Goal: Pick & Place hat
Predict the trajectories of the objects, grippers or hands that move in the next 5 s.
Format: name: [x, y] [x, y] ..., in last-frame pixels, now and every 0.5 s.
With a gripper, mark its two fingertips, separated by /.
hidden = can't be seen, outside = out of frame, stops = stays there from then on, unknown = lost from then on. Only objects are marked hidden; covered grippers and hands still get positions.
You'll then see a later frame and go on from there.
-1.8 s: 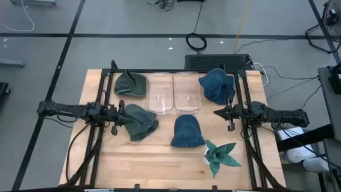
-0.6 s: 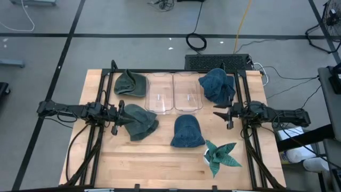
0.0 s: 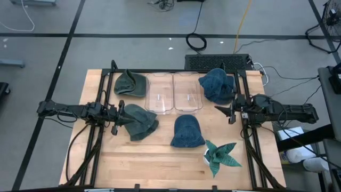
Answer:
robot's right gripper: [216, 103]/[217, 96] [216, 87]/[219, 80] [214, 74]/[218, 67] [203, 72]/[208, 65] [191, 83]/[196, 74] [183, 97]/[186, 88] [181, 112]/[183, 103] [178, 126]/[178, 117] [181, 134]/[181, 125] [177, 137]/[177, 129] [180, 139]/[180, 131]

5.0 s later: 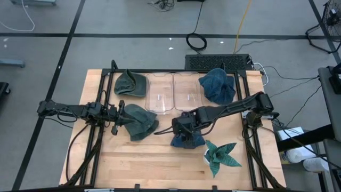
blue denim cap: [188, 132] [188, 132] [188, 132] [188, 132] [188, 132] [187, 134] [186, 131] [187, 120] [190, 103] [187, 91] [187, 74]
robot's right gripper: [180, 139]/[180, 131] [182, 140]/[182, 132] [183, 140]/[182, 132] [182, 138]/[181, 134] [182, 136]/[182, 136] [182, 136]/[182, 136] [183, 129]/[183, 129] [188, 115]/[188, 115] [190, 97]/[190, 97] [188, 81]/[188, 81] [189, 66]/[189, 66]

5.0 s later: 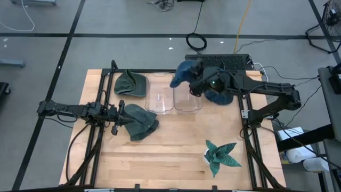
blue denim cap: [187, 74] [189, 67] [192, 65] [193, 72] [189, 78] [188, 81] [187, 83] [185, 93] stops
robot's right gripper: [189, 66]/[189, 66] [193, 56]/[193, 56] [198, 52]/[198, 52] [193, 62]/[193, 62] [187, 70]/[187, 70] [186, 76]/[186, 76] [183, 85]/[183, 85] [179, 94]/[179, 94] [183, 94]/[183, 94] [187, 90]/[185, 86] [175, 92]/[174, 86]

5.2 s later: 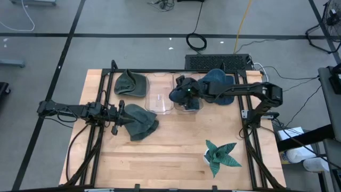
robot's right gripper: [172, 94]/[171, 88] [175, 95]/[174, 91] [179, 94]/[177, 91] [181, 93]/[180, 89] [186, 78]/[186, 73] [188, 76]/[188, 75] [184, 90]/[184, 90] [184, 97]/[184, 97] [184, 93]/[184, 91] [190, 86]/[192, 80] [202, 87]/[204, 81]

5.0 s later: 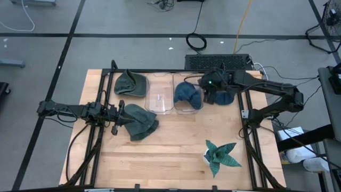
crumpled blue denim cap: [216, 85] [216, 85] [216, 85] [216, 85] [216, 85] [216, 85] [215, 85] [214, 85] [211, 84] [209, 81] [207, 78]
robot's right gripper: [202, 87]/[204, 81] [206, 82]/[209, 77] [203, 83]/[207, 79] [205, 88]/[209, 84] [201, 93]/[207, 88] [201, 91]/[207, 86] [204, 89]/[207, 86] [207, 85]/[207, 85] [210, 75]/[210, 75] [213, 67]/[213, 67] [211, 63]/[211, 63]

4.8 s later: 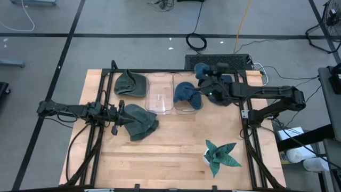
crumpled blue denim cap: [208, 78] [205, 78] [201, 78] [196, 76] [192, 76] [191, 83] [190, 89] [189, 92] [189, 95] stops
robot's right gripper: [211, 64]/[211, 64] [209, 63]/[209, 63] [204, 64]/[204, 64] [198, 60]/[198, 60] [195, 59]/[195, 59] [193, 69]/[193, 69] [187, 75]/[187, 75] [181, 83]/[181, 83] [177, 91]/[177, 91] [179, 89]/[179, 87] [179, 93]/[181, 85]

